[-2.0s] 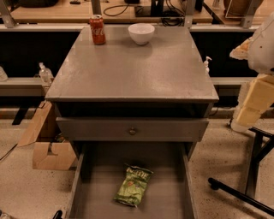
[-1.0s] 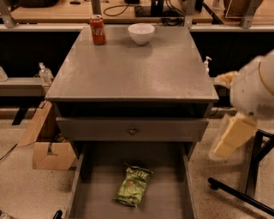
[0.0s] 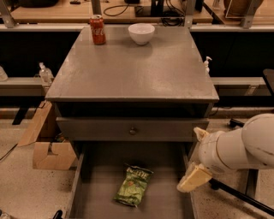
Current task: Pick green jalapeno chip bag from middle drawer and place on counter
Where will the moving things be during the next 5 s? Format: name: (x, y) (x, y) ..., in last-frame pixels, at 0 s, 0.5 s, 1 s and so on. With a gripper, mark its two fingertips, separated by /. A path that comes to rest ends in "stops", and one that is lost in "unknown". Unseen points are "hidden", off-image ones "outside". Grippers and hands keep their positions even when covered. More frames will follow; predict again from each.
green jalapeno chip bag: (133, 186) (133, 186) (133, 186) (133, 186) (133, 186) (133, 186) (133, 187) (133, 194) (133, 197) (135, 198) (128, 186)
robot gripper with yellow fingers: (195, 129)/(179, 189) (188, 129)/(170, 186) (170, 144)/(151, 195) (155, 152)/(135, 196) (146, 152)/(124, 189) (138, 155)/(117, 189) (133, 166)/(116, 198) (132, 178)/(121, 200) (130, 187)/(123, 198) (132, 186)/(128, 197) (124, 173)/(123, 182)

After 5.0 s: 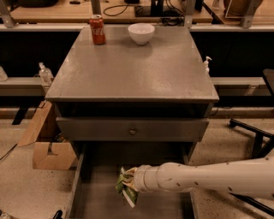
green jalapeno chip bag: (128, 186) (127, 174) (137, 170) (145, 174) (144, 170) (138, 139) (137, 98) (144, 61) (136, 39) (118, 32) (112, 33)
robot gripper with yellow fingers: (124, 173)/(123, 182) (123, 160)/(122, 170) (134, 154)/(133, 163) (143, 158)/(142, 167) (142, 153)/(141, 163) (137, 120)/(135, 130) (136, 77)/(132, 87) (142, 43)/(138, 52) (133, 22)/(130, 29) (115, 16)/(112, 23) (112, 10)/(105, 23)

